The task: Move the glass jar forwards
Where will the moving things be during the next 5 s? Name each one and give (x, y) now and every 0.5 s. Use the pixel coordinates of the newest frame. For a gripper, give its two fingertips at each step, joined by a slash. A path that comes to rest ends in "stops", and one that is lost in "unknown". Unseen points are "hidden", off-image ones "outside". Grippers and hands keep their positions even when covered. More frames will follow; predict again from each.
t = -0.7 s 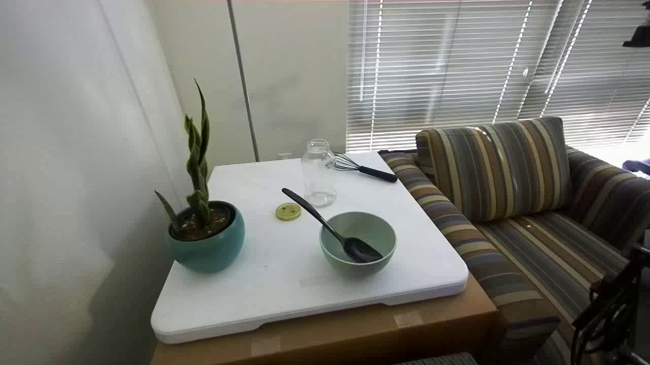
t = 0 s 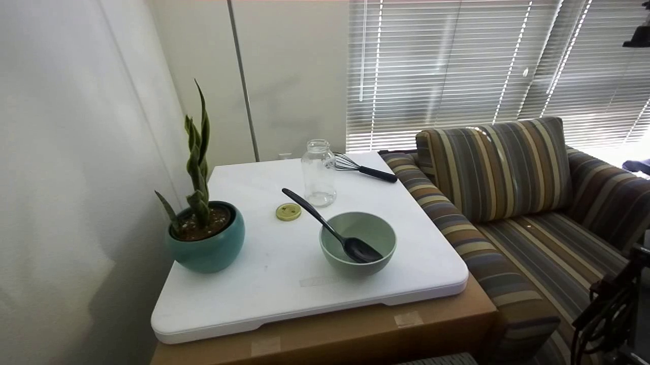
gripper: outside (529, 13)/outside (412, 42)/(378, 27) (379, 49)/(345, 37) (378, 65)/(347, 55) (366, 92)/(343, 93) (341, 105)/(323, 117) (323, 113)/(307, 127) (319, 122)/(301, 132) (317, 130)/(298, 140) (321, 143)/(303, 155)

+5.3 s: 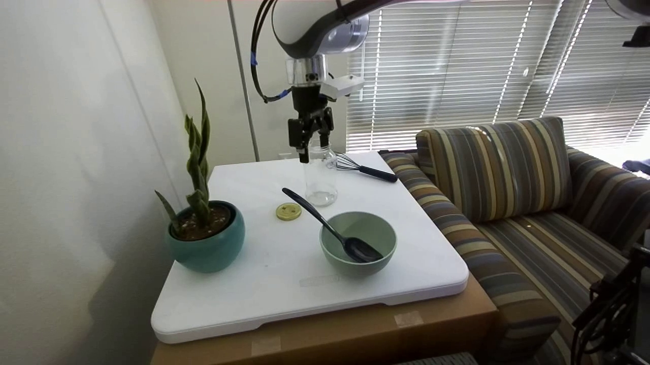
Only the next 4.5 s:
clear glass jar: (320, 174) (321, 175) (332, 169) (352, 158) (362, 154) (360, 156) (359, 161) stops
gripper: (324, 150)/(306, 162) (324, 158)/(313, 167) (324, 156)/(322, 158) (343, 145)/(341, 147) (357, 137)/(355, 138) (354, 137)/(351, 138) (351, 145)/(348, 145) (353, 144)/(346, 145) (350, 126)/(328, 128) (339, 77)/(309, 77)

